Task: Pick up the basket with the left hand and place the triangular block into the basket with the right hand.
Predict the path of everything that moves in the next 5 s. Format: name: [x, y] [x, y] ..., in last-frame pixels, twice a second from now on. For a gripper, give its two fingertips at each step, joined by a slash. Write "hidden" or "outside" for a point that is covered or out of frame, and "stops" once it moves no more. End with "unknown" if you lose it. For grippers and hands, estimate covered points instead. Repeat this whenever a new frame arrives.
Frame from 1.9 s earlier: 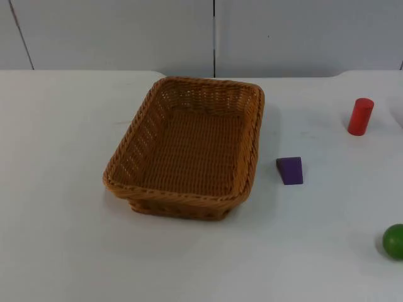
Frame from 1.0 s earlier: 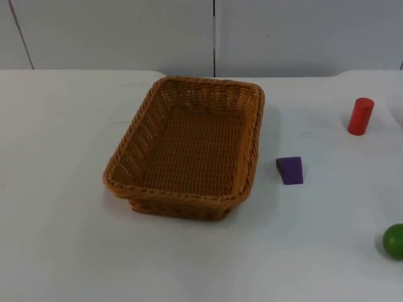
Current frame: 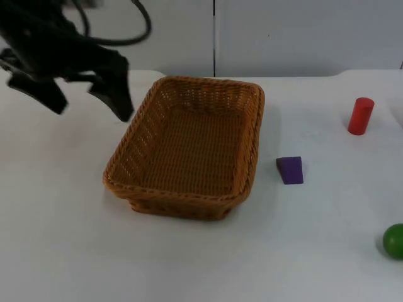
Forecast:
brown wicker basket: [188, 148] [188, 148] [188, 146] [146, 138] [97, 168] [69, 183] [71, 178] [73, 176] [74, 173] stops
purple triangular block: [290, 171] [290, 171] [290, 171] [290, 171] [290, 171] [290, 171] [290, 171] [290, 171] [290, 171] [296, 130] [313, 62]
left gripper: [61, 113]/[126, 120] [105, 146]/[158, 159] [133, 155]/[142, 158] [98, 131]/[108, 134] outside outside outside [0, 196]/[1, 198] stops
right gripper: outside outside outside outside outside outside [352, 118]/[377, 107] [278, 149]/[328, 140] [272, 171]/[307, 164] [281, 132]/[306, 127] [296, 63]/[324, 56]

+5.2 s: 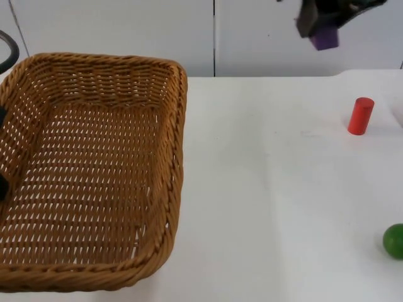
brown wicker basket: [76, 171] [76, 171] [76, 172] [76, 172] [112, 167] [149, 163] [185, 159] stops
purple triangular block: [322, 35] [258, 64] [194, 93] [129, 123] [159, 124] [188, 126] [218, 128] [215, 130] [213, 133] stops
left gripper: [0, 197]/[3, 199] [0, 197]/[3, 199] [0, 197]/[3, 199] [0, 198]/[3, 199] [43, 191]/[49, 193] [86, 184]/[94, 186] [130, 177]/[140, 179] [77, 138]/[110, 129] [24, 98]/[80, 79] outside outside
right gripper: [303, 36]/[334, 28] [226, 53]/[271, 38] [148, 71]/[207, 48] [71, 88]/[144, 58] outside outside outside outside outside outside outside

